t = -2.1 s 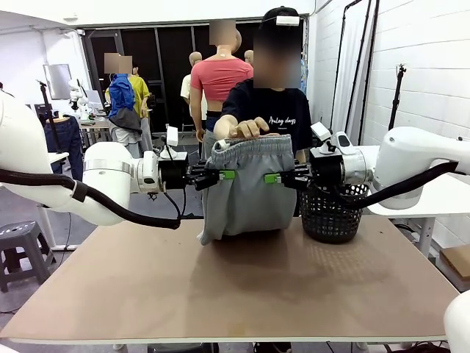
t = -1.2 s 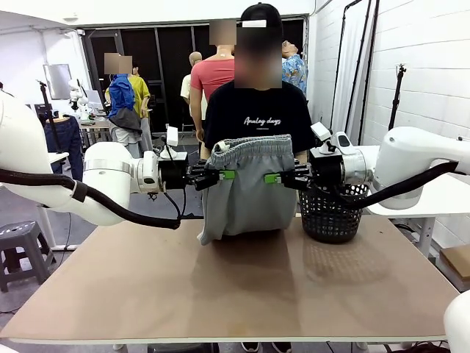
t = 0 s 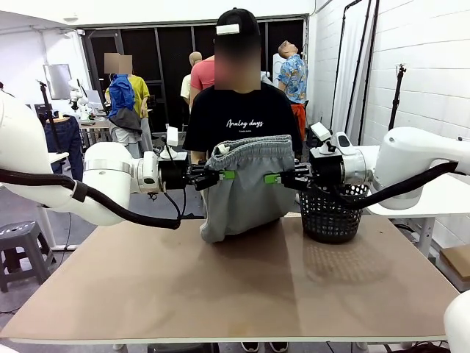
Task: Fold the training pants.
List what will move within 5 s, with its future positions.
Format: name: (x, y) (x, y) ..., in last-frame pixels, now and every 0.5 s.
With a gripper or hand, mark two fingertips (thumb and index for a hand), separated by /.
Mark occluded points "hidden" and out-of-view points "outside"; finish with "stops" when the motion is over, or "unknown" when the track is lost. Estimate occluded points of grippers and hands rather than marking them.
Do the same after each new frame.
hand on the left: (214, 191)/(214, 202) (215, 193)/(214, 204) (220, 193)/(219, 204) (222, 187)/(223, 198) (227, 172)/(229, 181) (233, 156)/(238, 163) (240, 138)/(248, 145) (236, 138)/(239, 147) (236, 150)/(241, 158) (231, 138)/(240, 143) (241, 139)/(247, 146)
hand on the right: (283, 190)/(285, 201) (283, 192)/(284, 202) (283, 192)/(284, 202) (280, 186)/(280, 195) (274, 172)/(271, 180) (270, 157)/(265, 165) (267, 143)/(261, 150) (272, 140)/(265, 149) (272, 148)/(265, 155) (279, 141)/(271, 148) (276, 143)/(269, 149)

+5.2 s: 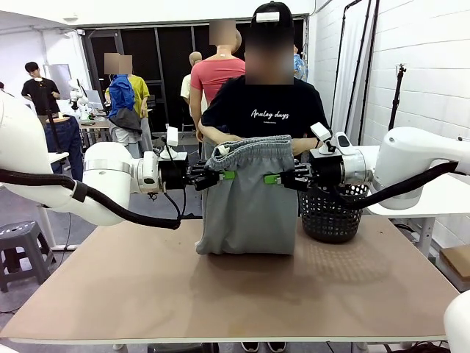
hand on the left: (245, 140)/(250, 147) (235, 131)/(241, 137) (224, 126)/(228, 135) (217, 130)/(216, 145) (217, 134)/(214, 149) (220, 141)/(218, 152) (230, 146)/(230, 153) (243, 147)/(245, 154) (257, 149)/(261, 154) stops
hand on the right: (275, 143)/(268, 150) (280, 132)/(272, 139) (282, 127)/(276, 135) (277, 133)/(276, 143) (267, 139)/(272, 152) (264, 144)/(268, 158) (271, 137)/(268, 148) (278, 123)/(274, 123) (286, 110)/(281, 99) (299, 176)/(302, 185) outside

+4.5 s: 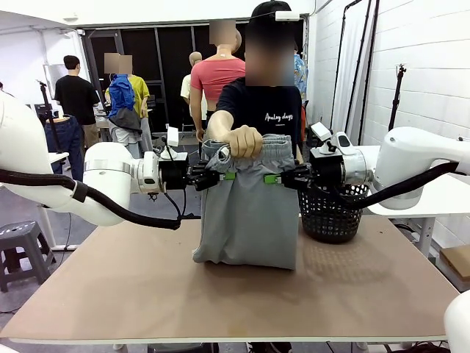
hand on the left: (254, 147)/(258, 155) (254, 146)/(257, 155) (254, 147)/(257, 155) (255, 148)/(258, 156) (257, 148)/(260, 156) (258, 147)/(261, 154) (258, 147)/(262, 155) (259, 149)/(263, 156) (261, 149)/(265, 156) stops
robot's left gripper: (236, 174)/(235, 173) (235, 174)/(235, 173) (235, 174)/(235, 173) (235, 174)/(235, 173) (235, 180)/(235, 173) (229, 183)/(230, 169) (223, 187)/(223, 171) (218, 183)/(212, 167) (222, 184)/(215, 167) (222, 190)/(220, 171) (221, 195)/(220, 176)
robot's right gripper: (264, 177)/(264, 178) (264, 177)/(264, 178) (264, 177)/(264, 178) (264, 178)/(264, 179) (264, 174)/(267, 183) (269, 170)/(274, 185) (277, 168)/(280, 182) (286, 172)/(285, 186) (288, 171)/(286, 185) (281, 178)/(284, 192) (280, 184)/(286, 198)

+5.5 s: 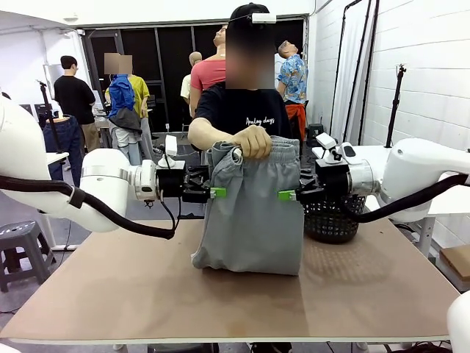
hand on the left: (264, 147)/(267, 155) (263, 148)/(266, 156) (263, 149)/(266, 157) (263, 151)/(267, 159) (263, 152)/(267, 162) (263, 153)/(267, 163) (264, 151)/(269, 161) (264, 147)/(272, 156) (274, 139)/(281, 134) (244, 169)/(247, 174) outside
robot's left gripper: (227, 192)/(226, 175) (232, 195)/(234, 179) (236, 187)/(237, 175) (239, 189)/(240, 185) stops
robot's right gripper: (273, 181)/(278, 195) (260, 182)/(263, 195) (262, 183)/(262, 192) (261, 189)/(262, 191) (265, 190)/(265, 191) stops

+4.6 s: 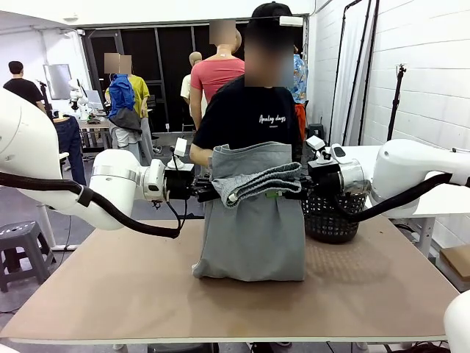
gray training pants: (253, 213) (253, 213) (253, 213) (253, 213) (253, 213) (253, 213) (253, 213) (253, 213) (253, 213) (253, 210) (252, 199)
black perforated plastic basket: (333, 209) (333, 209) (333, 209) (333, 209) (333, 209) (333, 209) (333, 209) (332, 203) (332, 189) (339, 174) (352, 165)
hand on the left: (236, 176)/(238, 186) outside outside outside outside outside outside (298, 177)/(306, 188) (305, 164)/(315, 174) (320, 154)/(329, 165) (342, 151)/(351, 161)
hand on the right: outside outside outside outside outside (319, 176)/(326, 184) (338, 171)/(347, 178) (342, 168)/(351, 176) (342, 156)/(352, 163) (346, 146)/(356, 153) (352, 145)/(362, 151)
robot's left gripper: (239, 189)/(239, 188) (239, 189)/(239, 188) (239, 189)/(239, 188) (239, 189)/(239, 188) (239, 189)/(239, 188) (239, 189)/(239, 188) (239, 189)/(239, 188) (239, 189)/(239, 188) (239, 189)/(239, 188) (239, 186)/(240, 185) (240, 165)/(240, 164)
robot's right gripper: (265, 191)/(266, 192) (265, 191)/(266, 192) (265, 191)/(266, 192) (265, 191)/(266, 192) (265, 191)/(266, 192) (265, 191)/(266, 192) (265, 191)/(266, 192) (265, 191)/(266, 192) (265, 191)/(266, 192) (266, 187)/(266, 188) (264, 166)/(264, 167)

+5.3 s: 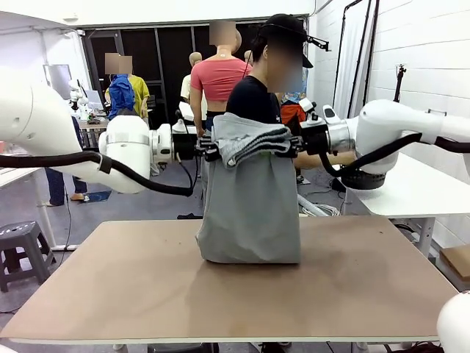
gray training pants: (251, 191) (249, 183) (247, 175) (245, 180) (245, 197) (245, 217) (245, 238) stops
black perforated plastic basket: (363, 161) (369, 164) (374, 167) stops
hand on the left: (359, 152)/(370, 160) (363, 155)/(375, 162) (367, 157)/(379, 164) (317, 208)/(322, 216) outside outside (242, 223)/(236, 233) (243, 220)/(237, 230) (244, 217)/(238, 228) (245, 215)/(239, 225) (251, 213)/(246, 224)
hand on the right: (358, 143)/(369, 148) (351, 148)/(361, 150) (345, 154)/(353, 152) (305, 181)/(312, 183) outside outside outside outside outside outside outside
robot's left gripper: (238, 146)/(238, 145) (238, 121)/(238, 120) (239, 114)/(239, 112) (238, 131)/(238, 130) (236, 155)/(236, 154) (234, 181)/(234, 181) (229, 214)/(229, 213) (230, 222)/(230, 223) (230, 224)/(230, 224) stops
robot's right gripper: (260, 149)/(260, 150) (255, 128)/(255, 129) (255, 123)/(255, 124) (254, 140)/(254, 142) (255, 163)/(255, 164) (259, 190)/(259, 191) (259, 221)/(258, 221) (262, 229)/(262, 229) stops

